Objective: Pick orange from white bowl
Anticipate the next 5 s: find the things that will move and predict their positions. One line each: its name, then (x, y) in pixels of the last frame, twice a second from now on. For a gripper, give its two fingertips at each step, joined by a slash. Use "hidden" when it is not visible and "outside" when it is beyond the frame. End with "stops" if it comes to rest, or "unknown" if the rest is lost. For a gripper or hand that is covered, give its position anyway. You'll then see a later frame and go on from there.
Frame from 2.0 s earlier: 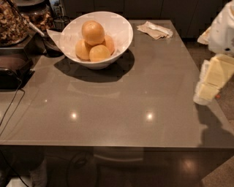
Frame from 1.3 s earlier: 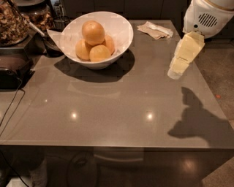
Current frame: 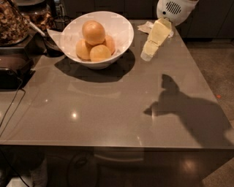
robot gripper: (146, 58)/(165, 20) (137, 52)/(158, 19) (128, 46)/(151, 17) (118, 41)/(144, 17) (107, 39)/(136, 17) (93, 36)/(125, 17) (86, 34)/(120, 16) (82, 35)/(116, 20) (77, 37)/(112, 24) (73, 38)/(108, 28) (73, 39)/(106, 29)

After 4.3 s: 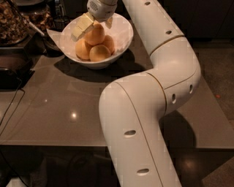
orange: (94, 33) (94, 33) (94, 34) (94, 32) (95, 30) (94, 28) (92, 25) (93, 24) (95, 23) (95, 23) (98, 21)
robot gripper: (74, 38)/(109, 27) (73, 39)/(106, 29) (75, 39)/(105, 30) (79, 37)/(104, 28) (83, 35)/(103, 27) (85, 32)/(102, 25) (83, 28)/(99, 23) (84, 27)/(101, 22) (86, 26)/(102, 21) (86, 25)/(103, 21) (88, 21)/(106, 20)

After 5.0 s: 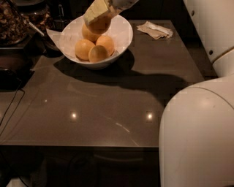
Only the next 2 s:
orange: (98, 21) (97, 22) (95, 29) (96, 28) (96, 27)
robot gripper: (88, 21)/(106, 20) (87, 22)/(105, 21) (85, 28)/(104, 27) (85, 27)/(105, 27) (84, 23)/(106, 26)

